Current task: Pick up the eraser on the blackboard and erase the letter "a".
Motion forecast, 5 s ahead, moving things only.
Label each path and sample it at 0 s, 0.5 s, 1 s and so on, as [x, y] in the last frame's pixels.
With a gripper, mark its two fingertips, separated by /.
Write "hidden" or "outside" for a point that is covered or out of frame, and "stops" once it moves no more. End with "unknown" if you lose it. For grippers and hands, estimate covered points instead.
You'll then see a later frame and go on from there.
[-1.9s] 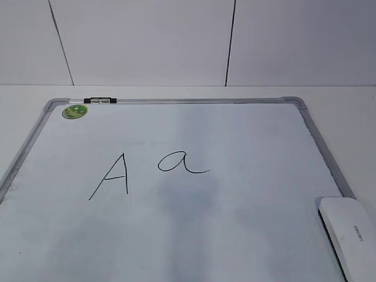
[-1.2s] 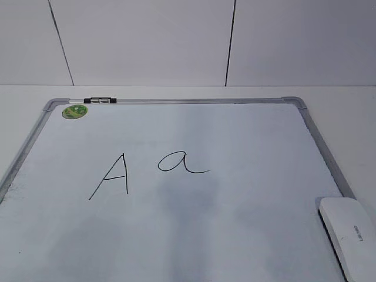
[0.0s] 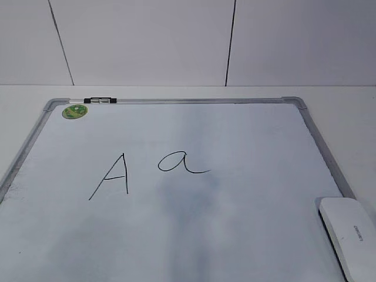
robot's right gripper: outside outside outside outside outside outside outside [359, 238]/outside stops

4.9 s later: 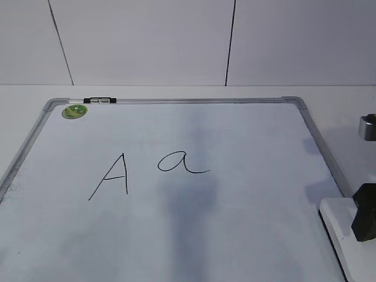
robot's left gripper: outside outside outside outside/[18, 124] outside/[20, 116] stops
robot's right gripper: [360, 237]/outside [360, 237]/outside [360, 237]/outside [356, 232]/outside [340, 224]/outside [343, 237]/outside [343, 239]/outside [337, 239]/outside [338, 238]/outside [337, 246]/outside [331, 246]/outside

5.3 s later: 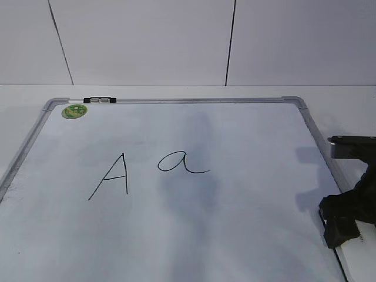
white board eraser: [353, 241] [353, 241] [353, 241] [353, 241] [353, 240] [352, 234] [356, 231] [353, 216] [349, 202] [347, 192] [347, 192]
robot's left gripper: outside/[20, 115] outside/[20, 115] outside/[20, 115] outside/[20, 115] outside/[20, 115] outside/[20, 115] outside/[26, 124] [12, 141]/[42, 139] [40, 127]/[54, 127] [47, 138]/[59, 138] [49, 146]/[57, 147]
robot's right gripper: [331, 246]/outside [335, 252]/outside [336, 251]/outside [337, 251]/outside [336, 250]/outside [333, 239]/outside [340, 240]/outside [334, 217]/outside [328, 197]/[369, 196] stops

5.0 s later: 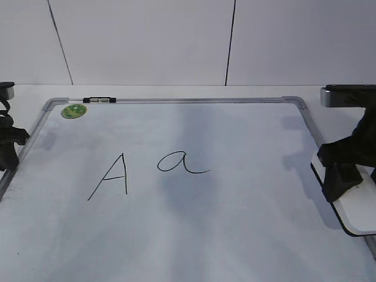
white board eraser: [347, 192] [346, 190] [329, 162] [257, 151] [217, 146] [201, 160] [184, 172] [188, 169] [205, 156] [192, 163] [227, 125]
robot's right gripper: [328, 197]/[368, 195] [327, 196]/[367, 195] [308, 165]/[345, 163] [239, 155]/[270, 147] [199, 152]/[226, 142] [188, 165]/[215, 154] [160, 185]/[188, 171] [182, 170]/[209, 158] [194, 162]/[220, 150] [162, 183]/[189, 166] [211, 130]/[238, 119]

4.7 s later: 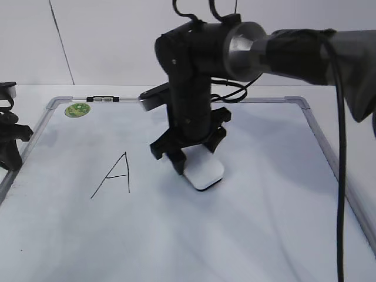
white board eraser: [195, 161] [244, 108] [278, 128] [311, 148] [324, 158] [319, 158] [320, 158] [317, 153] [316, 151] [317, 156] [317, 159]
robot's right gripper: [177, 172]/[203, 157] [224, 112]/[252, 101] [277, 141]/[308, 133] [300, 159]/[334, 153] [303, 157]/[337, 156] [298, 161]/[331, 161] [303, 162]/[337, 160] [302, 153]/[335, 152] [297, 154]/[330, 153] [298, 157]/[331, 156] [298, 161]/[332, 160]

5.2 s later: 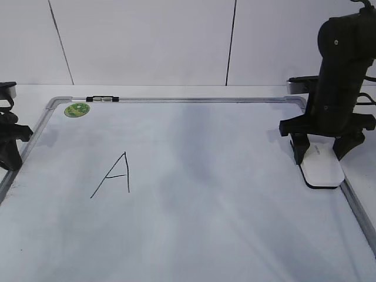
white board eraser: [317, 159] [318, 159] [316, 158] [317, 148] [314, 148] [312, 154] [310, 159] stops
robot's left gripper: [56, 147]/[59, 147] [56, 147]/[59, 147] [56, 147]/[59, 147] [56, 147]/[60, 147] [56, 147]/[60, 147] [56, 147]/[60, 147] [56, 147]/[60, 147] [54, 146]/[62, 147] [47, 133]/[69, 133] [28, 93]/[52, 95] [11, 71]/[37, 70]
robot's right gripper: [299, 161]/[333, 160] [301, 162]/[335, 159] [296, 159]/[330, 158] [297, 146]/[332, 145] [294, 147]/[329, 146] [292, 152]/[327, 151] [293, 144]/[329, 143] [306, 108]/[344, 106] [308, 100]/[346, 98] [325, 83]/[367, 82] [370, 109]/outside

